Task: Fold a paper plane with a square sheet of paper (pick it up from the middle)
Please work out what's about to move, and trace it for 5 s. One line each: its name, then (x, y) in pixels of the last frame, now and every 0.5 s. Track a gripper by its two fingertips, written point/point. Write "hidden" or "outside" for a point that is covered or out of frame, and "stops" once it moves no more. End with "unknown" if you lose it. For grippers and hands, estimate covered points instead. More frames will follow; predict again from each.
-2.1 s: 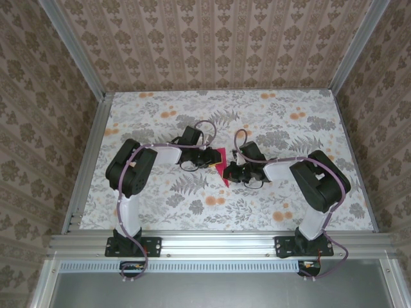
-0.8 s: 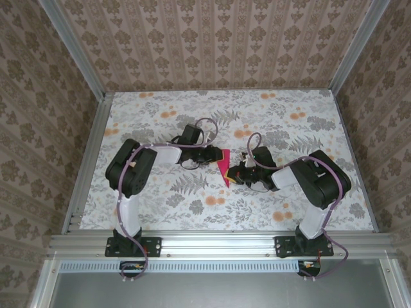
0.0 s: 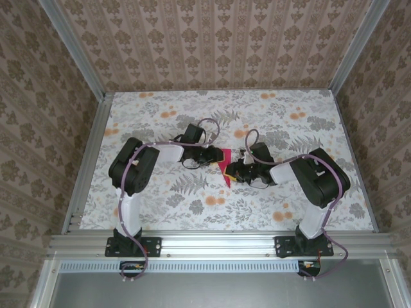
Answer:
pink folded paper: (224, 163) (224, 163) (224, 163) (224, 164) (223, 166) (220, 170) (220, 171) (221, 171) (224, 170) stops
robot's left gripper: (220, 162)/(224, 160) (220, 161)/(224, 160) (220, 161)/(224, 160) (218, 155)/(222, 153) (208, 152)/(213, 151) (207, 158)/(211, 157) (209, 158)/(214, 157) (213, 159)/(218, 158) (217, 167)/(222, 166) stops

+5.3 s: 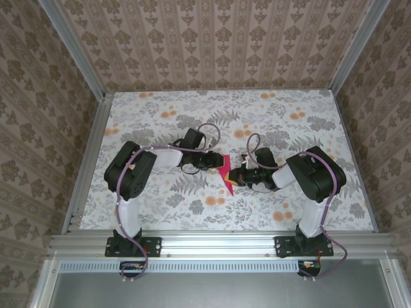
robot's right gripper: (225, 179)/(226, 179) (227, 181)/(229, 183) (225, 184)/(228, 185) (228, 187)/(229, 187) (230, 188)/(232, 189) (233, 190)/(233, 190) (234, 183)/(237, 184) (222, 184)/(224, 185) (226, 188)/(228, 188) stops

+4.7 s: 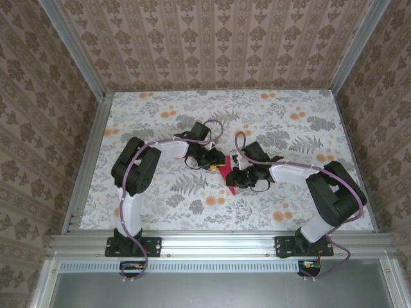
robot's left gripper: (218, 168)/(224, 166) (218, 168)/(224, 166) (218, 168)/(224, 166) (218, 168)/(224, 166) (218, 168)/(224, 166) (218, 168)/(224, 166) (218, 168)/(224, 166) (219, 168)/(224, 165) (220, 171)/(222, 170) (223, 175)/(225, 174) (219, 172)/(221, 172)
robot's right gripper: (225, 185)/(228, 185) (227, 187)/(229, 188) (227, 188)/(229, 189) (228, 190)/(230, 191) (229, 192)/(232, 192) (224, 181)/(227, 181) (224, 183)/(226, 183) stops

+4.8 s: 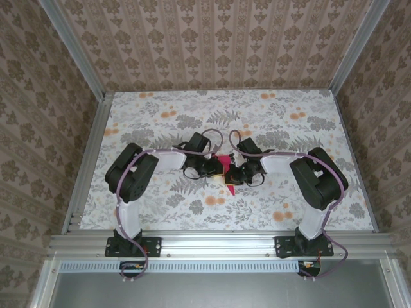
robot's left gripper: (221, 174)/(223, 174) (219, 170)/(220, 170) (217, 165)/(219, 164) (216, 161)/(219, 160) (206, 149)/(210, 147) (203, 154)/(207, 153) (213, 157)/(218, 156) (218, 159)/(223, 158) (216, 156)/(221, 155) (215, 155)/(219, 154) (212, 151)/(217, 150)
robot's right gripper: (225, 184)/(225, 184) (225, 184)/(225, 184) (225, 184)/(225, 184) (225, 184)/(225, 184) (225, 184)/(226, 184) (225, 173)/(226, 173) (228, 173)/(229, 174) stops

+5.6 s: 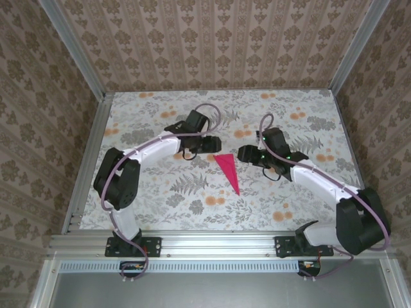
pink folded paper: (229, 169) (229, 169) (229, 169) (229, 162) (228, 156) (224, 158) (222, 159) (222, 160) (221, 160) stops
robot's left gripper: (205, 149)/(218, 148) (217, 161)/(232, 161) (219, 169)/(225, 169) (218, 162)/(218, 162) (221, 153)/(221, 153) (216, 157)/(216, 157) (213, 160)/(213, 160) (213, 160)/(213, 160) (210, 160)/(212, 159) (192, 156)/(198, 153) (169, 158)/(181, 151)
robot's right gripper: (239, 154)/(251, 157) (254, 160)/(270, 165) (256, 160)/(271, 165) (252, 160)/(266, 164) (234, 160)/(245, 163) (225, 166)/(234, 168) (221, 167)/(229, 169) (218, 169)/(227, 170) (222, 169)/(226, 170) stops

